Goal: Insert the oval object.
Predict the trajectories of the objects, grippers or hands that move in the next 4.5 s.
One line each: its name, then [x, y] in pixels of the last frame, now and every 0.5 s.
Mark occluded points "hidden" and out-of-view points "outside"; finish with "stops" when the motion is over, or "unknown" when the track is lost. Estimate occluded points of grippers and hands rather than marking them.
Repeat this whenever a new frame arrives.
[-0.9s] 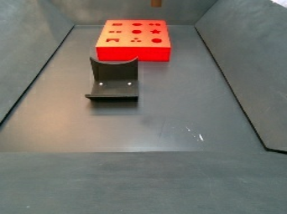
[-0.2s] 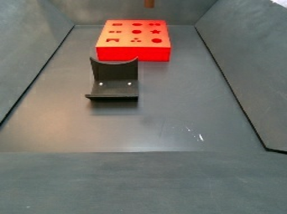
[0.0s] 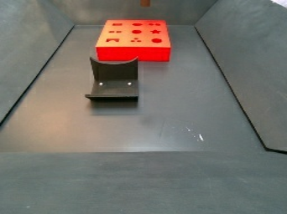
brown oval peg: [145, 3] [141, 2] [137, 4] [136, 5] [135, 8] [134, 10] [136, 11] stops

